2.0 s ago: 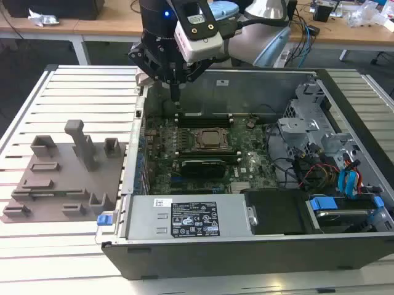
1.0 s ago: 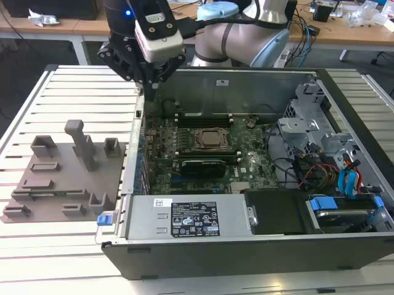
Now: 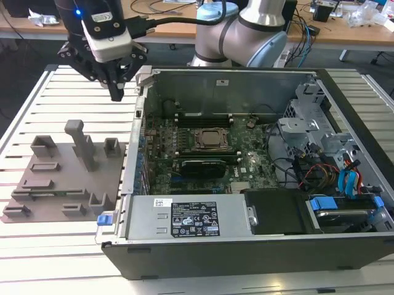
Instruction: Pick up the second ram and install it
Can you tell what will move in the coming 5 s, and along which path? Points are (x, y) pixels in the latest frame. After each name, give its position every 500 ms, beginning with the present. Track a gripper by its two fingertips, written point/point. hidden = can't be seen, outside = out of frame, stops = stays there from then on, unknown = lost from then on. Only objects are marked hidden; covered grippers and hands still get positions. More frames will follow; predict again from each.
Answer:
gripper: (120, 99)/(120, 99) (109, 99)/(109, 99) (92, 99)/(92, 99) (80, 99)/(80, 99) (70, 100)/(70, 100) (58, 100)/(57, 100) (47, 101)/(47, 101) (37, 104)/(37, 104) (34, 113)/(34, 113) (34, 119)/(34, 119) (34, 126)/(34, 126)

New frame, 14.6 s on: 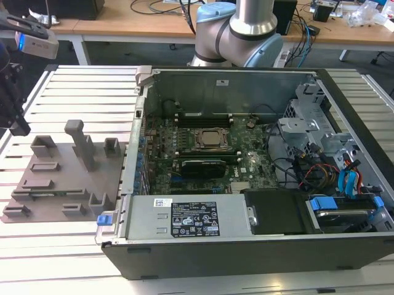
gripper: (26, 133)/(26, 133) (26, 133)/(26, 133) (26, 134)/(26, 134) (26, 134)/(26, 134) (27, 129)/(24, 138) (29, 130)/(25, 139) (30, 135)/(24, 144) (32, 142)/(27, 151) (36, 146)/(31, 156) (38, 150)/(33, 159) (40, 153)/(35, 162)

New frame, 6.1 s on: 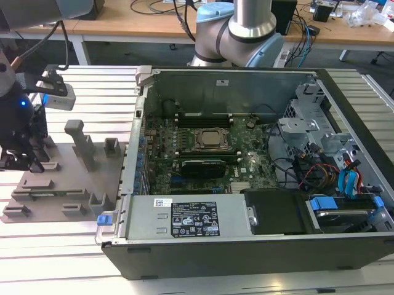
gripper: (46, 161)/(41, 170) (48, 164)/(43, 173) (49, 167)/(45, 176) (51, 170)/(47, 178) (54, 174)/(50, 183) (52, 183)/(48, 192) (55, 189)/(51, 197) (55, 190)/(52, 198) (54, 193)/(53, 194) stops

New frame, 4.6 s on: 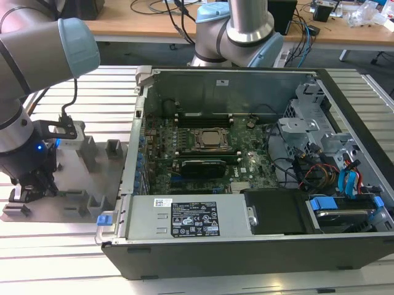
green RAM stick: (49, 194) (48, 194) (48, 194) (47, 192) (42, 186) (38, 180) (33, 174) (28, 169) (24, 163) (18, 155) (12, 147)
gripper: (54, 193)/(53, 194) (54, 193)/(53, 195) (54, 194)/(53, 195) (52, 191)/(51, 192) (48, 186)/(47, 188) (43, 180)/(43, 182) (39, 174)/(38, 176) (35, 169)/(34, 170) (30, 162)/(29, 164) (24, 154)/(23, 156) (18, 146)/(17, 148)

